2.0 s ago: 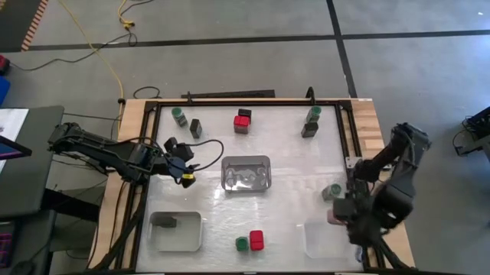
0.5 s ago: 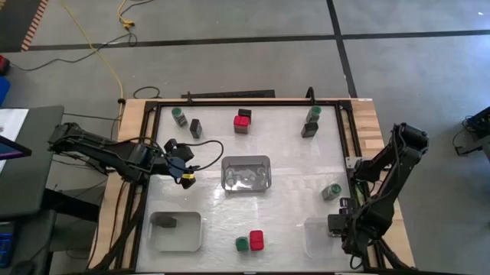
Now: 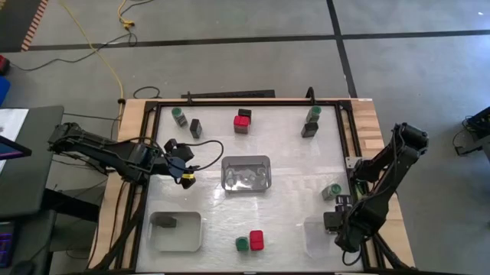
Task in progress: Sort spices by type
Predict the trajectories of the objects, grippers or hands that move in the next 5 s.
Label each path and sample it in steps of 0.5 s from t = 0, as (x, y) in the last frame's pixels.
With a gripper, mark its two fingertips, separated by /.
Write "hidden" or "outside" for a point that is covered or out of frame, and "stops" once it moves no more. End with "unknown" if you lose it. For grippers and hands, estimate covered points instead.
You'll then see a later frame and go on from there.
robot's right gripper: (339, 233)/(338, 219) (343, 235)/(342, 221) (342, 236)/(341, 222) (341, 238)/(340, 224) (342, 236)/(341, 222) (342, 236)/(341, 222) (341, 238)/(340, 223) (342, 239)/(340, 220) (343, 238)/(341, 218) (337, 229)/(338, 210) (309, 206)/(318, 191)

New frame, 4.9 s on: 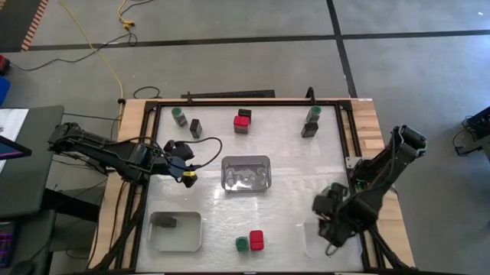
robot's left gripper: (196, 157)/(201, 165) (199, 149)/(204, 157) (194, 112)/(202, 118) (190, 105)/(201, 110) (189, 106)/(202, 109) (186, 100)/(199, 102) (178, 97)/(191, 97) (174, 100)/(187, 105) (175, 105)/(186, 112) (174, 109)/(184, 117) (173, 114)/(183, 122)
robot's right gripper: (317, 216)/(323, 199) (295, 171)/(308, 162) (291, 150)/(306, 143) (289, 148)/(303, 139) (285, 154)/(298, 143) (286, 159)/(298, 150) (290, 157)/(300, 150) (287, 154)/(296, 147) stops

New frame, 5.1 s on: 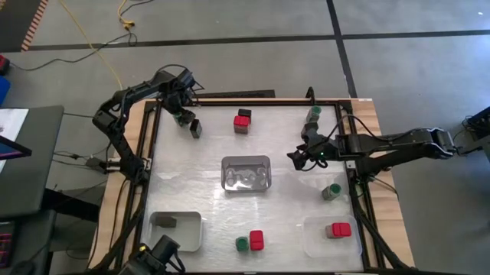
green-lidded spice jar: (179, 117) (179, 116) (183, 115) (206, 122) (236, 148) hidden (237, 164) (236, 167) stops
robot's left gripper: (174, 114)/(183, 121) (175, 115)/(181, 121) (173, 109)/(180, 114) (200, 119)/(206, 126) (232, 143)/(235, 153) (233, 160)/(234, 170) stops

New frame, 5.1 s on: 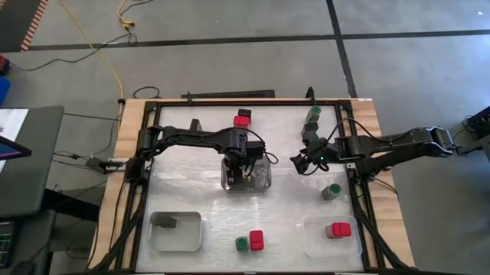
robot's left gripper: (233, 163)/(234, 173) (233, 163)/(234, 172) (233, 162)/(234, 172) (233, 161)/(234, 173) (233, 160)/(234, 173) (234, 155)/(236, 168) (233, 143)/(233, 158) (208, 137)/(209, 151) (195, 135)/(199, 148) stops
robot's right gripper: (290, 159)/(300, 151) (290, 159)/(300, 151) (290, 159)/(300, 151) (290, 159)/(300, 151) (290, 159)/(300, 151) (290, 159)/(300, 151) (289, 158)/(300, 152) (283, 144)/(293, 140) (282, 112)/(293, 106) (280, 114)/(291, 104) (286, 120)/(291, 107)

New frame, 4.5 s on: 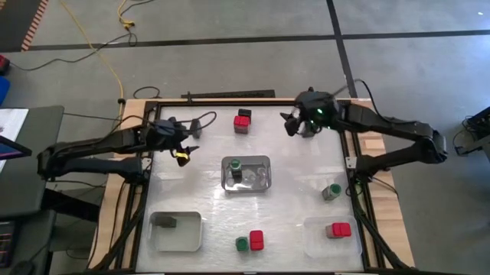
black-lidded spice bottle: (309, 130) (309, 130) (309, 130) (309, 130) (309, 129) (295, 128) (267, 139) (249, 148) (243, 150) (247, 150) (247, 150)
robot's left gripper: (194, 133)/(199, 146) (195, 133)/(199, 145) (195, 133)/(200, 145) (194, 133)/(199, 145) (194, 133)/(200, 144) (195, 133)/(200, 144) (198, 133)/(203, 144) (220, 139)/(222, 153) (240, 142)/(242, 155) (247, 147)/(248, 158) (248, 148)/(249, 159)
robot's right gripper: (280, 114)/(291, 104) (286, 120)/(291, 107) (304, 130)/(305, 117) (310, 135)/(309, 122) (312, 133)/(311, 127) (302, 133)/(303, 127) (270, 142)/(272, 134) (248, 154)/(250, 147) (248, 156)/(249, 149) (252, 157)/(253, 149) (248, 157)/(248, 149)

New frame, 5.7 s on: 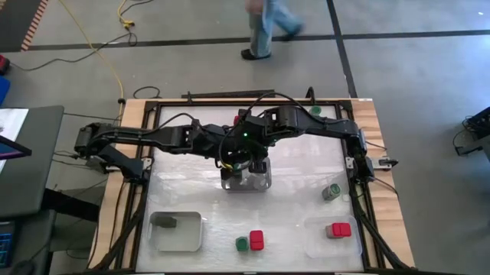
black-lidded spice bottle: (247, 150) (246, 150) (232, 146) (210, 141) (198, 140) (196, 142) (195, 143) (198, 143) stops
robot's left gripper: (246, 152)/(247, 158) (245, 152)/(246, 159) (244, 149)/(245, 155) (215, 135)/(217, 141) (202, 135)/(203, 140) (202, 139)/(202, 145) (201, 139)/(201, 145) (203, 138)/(203, 144) stops
robot's right gripper: (245, 157)/(245, 148) (247, 158)/(246, 147) (262, 158)/(262, 142) (281, 153)/(286, 138) (242, 155)/(246, 142) (207, 148)/(213, 134) (203, 152)/(207, 137) (203, 151)/(205, 138) (204, 149)/(205, 142) stops

